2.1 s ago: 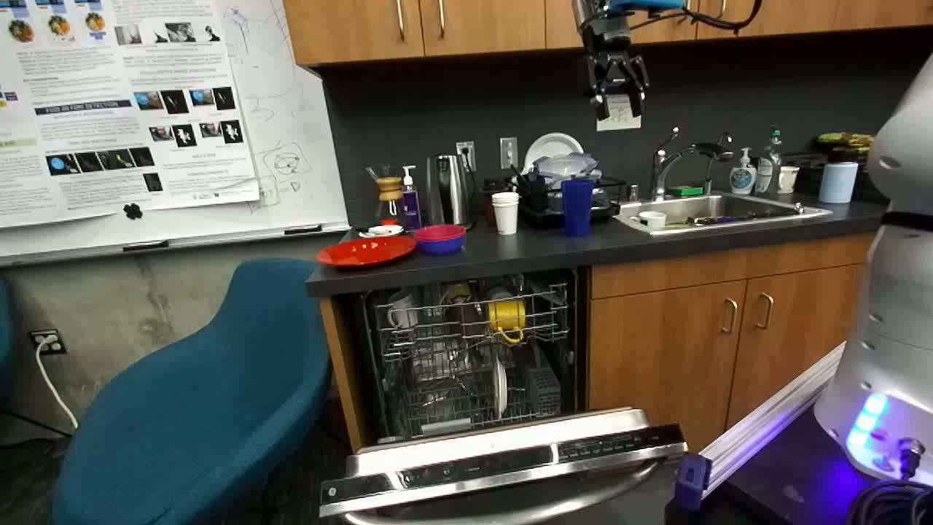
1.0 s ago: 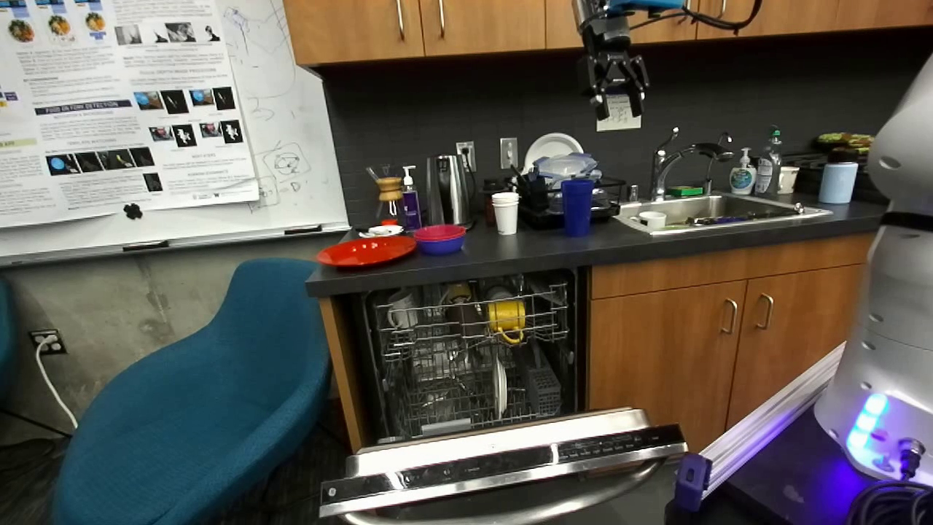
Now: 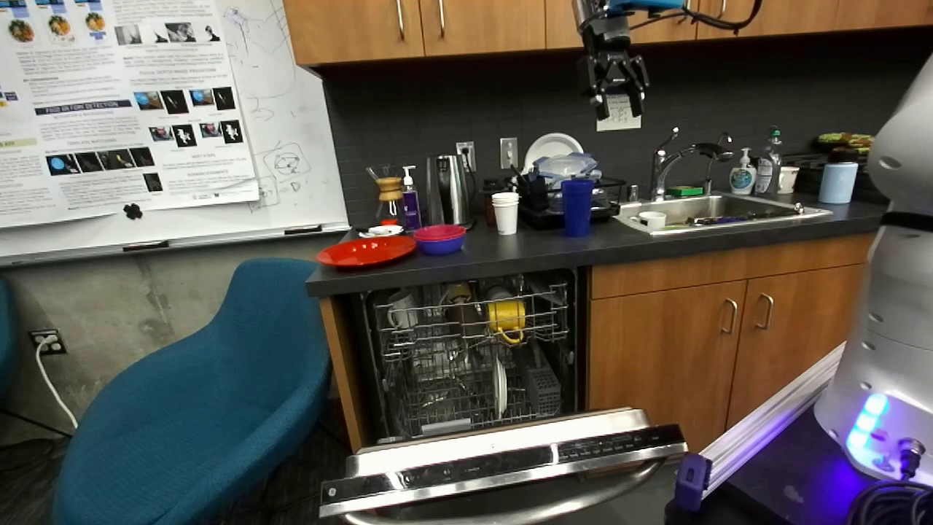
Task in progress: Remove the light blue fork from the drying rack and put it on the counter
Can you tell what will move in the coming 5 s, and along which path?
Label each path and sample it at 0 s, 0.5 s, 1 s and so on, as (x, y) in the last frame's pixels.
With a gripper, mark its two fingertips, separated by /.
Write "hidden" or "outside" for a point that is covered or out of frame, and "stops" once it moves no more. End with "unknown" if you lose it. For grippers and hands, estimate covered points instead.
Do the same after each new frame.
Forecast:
gripper: (637, 120)/(605, 123) (636, 120)/(605, 123) (604, 133)/(574, 137) (554, 148)/(527, 155) (550, 148)/(529, 162) (560, 152)/(544, 168) (551, 155)/(540, 170) (542, 160)/(534, 174) (539, 159)/(534, 174) stops

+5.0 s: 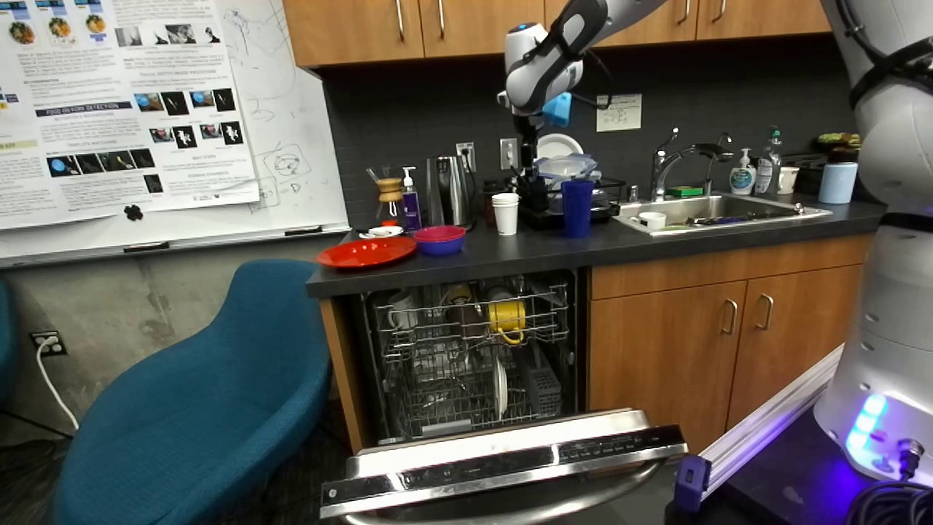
light blue fork: (534, 193) (534, 193) (534, 193) (534, 193) (534, 193) (534, 193) (534, 193) (533, 189) (529, 182) (514, 166) (491, 157)
gripper: (533, 159)/(529, 176) (536, 161)/(532, 178) (537, 159)/(533, 176) (539, 161)/(534, 177) (544, 164)/(539, 179) (537, 168)/(531, 181) (533, 174)/(529, 181) (531, 172)/(530, 175) (525, 163)/(524, 164) (507, 140)/(506, 141) (475, 127)/(474, 128)

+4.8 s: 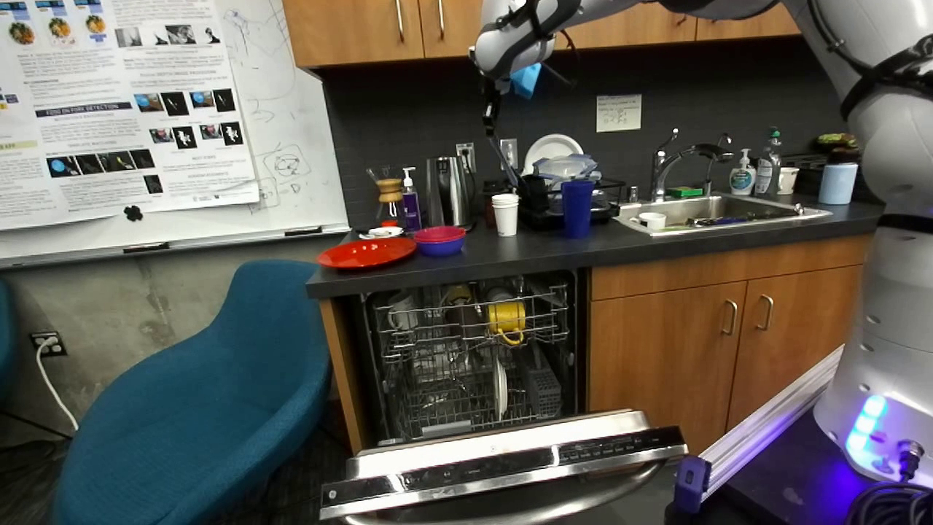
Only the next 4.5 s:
light blue fork: (501, 159) (475, 155) (479, 177) (498, 203) (514, 230) (520, 234) (520, 229) (514, 240) stops
gripper: (490, 133)/(490, 133) (461, 123)/(460, 124) (467, 150)/(467, 150) (486, 178)/(485, 179) (497, 207)/(497, 208) (500, 214)/(499, 215) (493, 209)/(493, 210) (492, 208)/(494, 212) (491, 204)/(497, 220) (495, 171)/(491, 189)

